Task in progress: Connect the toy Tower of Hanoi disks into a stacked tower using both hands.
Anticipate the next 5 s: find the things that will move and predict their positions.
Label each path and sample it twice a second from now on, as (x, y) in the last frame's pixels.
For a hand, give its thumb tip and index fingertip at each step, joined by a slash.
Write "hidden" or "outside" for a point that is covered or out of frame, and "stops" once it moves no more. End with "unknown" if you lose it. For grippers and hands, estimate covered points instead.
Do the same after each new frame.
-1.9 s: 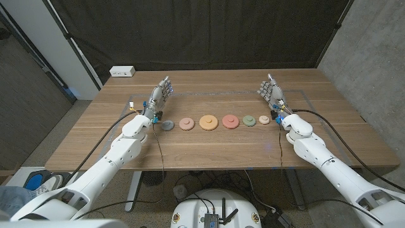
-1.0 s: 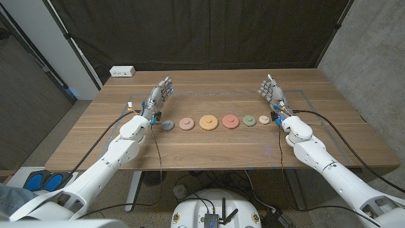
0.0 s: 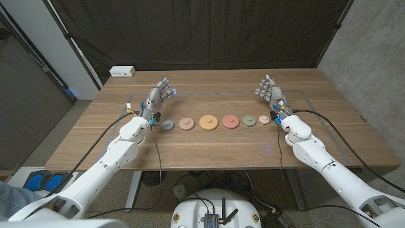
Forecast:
left robot hand: (166, 78)/(168, 80) (164, 79)/(167, 81) (164, 79)/(167, 81) (165, 80)/(168, 83) (166, 81)/(169, 84) (167, 81)/(169, 84) (170, 83)/(170, 84) (173, 85)/(170, 83) (175, 85)/(170, 81) (177, 86)/(170, 79) (178, 86)/(169, 77)
right robot hand: (267, 75)/(262, 80) (267, 75)/(261, 80) (266, 75)/(261, 80) (265, 75)/(260, 80) (263, 76)/(259, 81) (262, 78)/(258, 82) (261, 80)/(259, 82) (259, 83)/(260, 81) stops

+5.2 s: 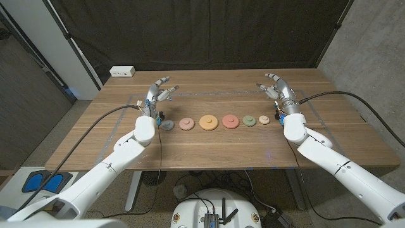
left robot hand: (178, 87)/(169, 77) (176, 89)/(166, 78) (173, 90)/(164, 79) (172, 92)/(162, 80) (171, 95)/(161, 82) (171, 97)/(163, 84) (171, 100)/(165, 86) (172, 101)/(167, 89) (174, 103)/(170, 91) stops
right robot hand: (256, 84)/(265, 75) (254, 87)/(263, 75) (253, 89)/(263, 75) (253, 92)/(261, 77) (252, 94)/(260, 79) (252, 96)/(258, 81) (251, 98)/(257, 83) (250, 100)/(257, 86) (250, 102)/(256, 89) (249, 103)/(255, 91) (248, 104)/(254, 92)

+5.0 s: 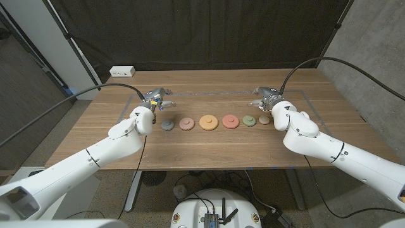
right robot hand: (248, 104)/(254, 92) (248, 107)/(253, 94) (249, 111)/(254, 98) (250, 115)/(254, 101) (249, 117)/(254, 103) (244, 118)/(249, 104) (239, 120)/(244, 105) (235, 121)/(239, 106) (232, 122)/(235, 106) (230, 124)/(233, 107) (229, 125)/(232, 108)

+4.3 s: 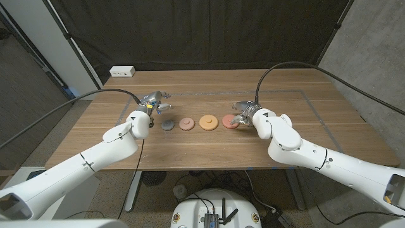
robot's right hand: (233, 116) (231, 117) (230, 118) (230, 119) (234, 121) (234, 122) (234, 124) (234, 125) (234, 124) (234, 123) (234, 120)

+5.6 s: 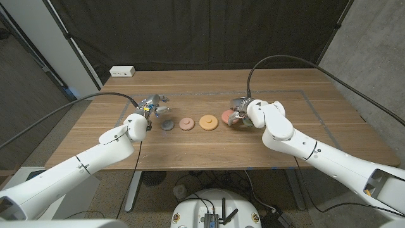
coral red toy disk: (230, 117) (228, 116) (223, 115) (217, 115) (213, 115) (209, 115) (207, 116) (206, 117) (208, 119) stops
left robot hand: (170, 110)/(168, 100) (170, 109)/(167, 100) (168, 109)/(166, 99) (164, 109)/(163, 99) stops
right robot hand: (229, 124)/(231, 110) (227, 123)/(229, 109) (223, 123)/(224, 107) (218, 122)/(219, 107) (214, 122)/(215, 106) (210, 122)/(211, 107) (207, 123)/(208, 108) (207, 124)/(208, 109) (208, 126)/(209, 110) (209, 127)/(209, 112) (210, 128)/(209, 112)

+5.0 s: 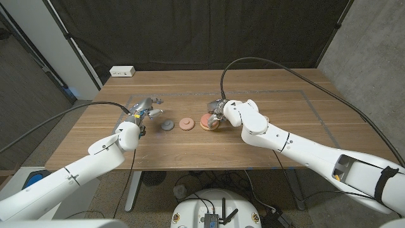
left robot hand: (163, 111)/(162, 102) (163, 111)/(162, 102) (164, 111)/(163, 102) (164, 111)/(163, 103) (164, 111)/(163, 102) (166, 110)/(164, 101) (169, 108)/(165, 99) stops
right robot hand: (210, 128)/(209, 112) (210, 128)/(210, 112) (211, 128)/(210, 112) (211, 128)/(210, 112) (213, 124)/(212, 109) (214, 119)/(215, 105) (219, 116)/(219, 103) (225, 115)/(225, 101) (232, 114)/(232, 100) (237, 113)/(238, 99) (242, 113)/(243, 99)

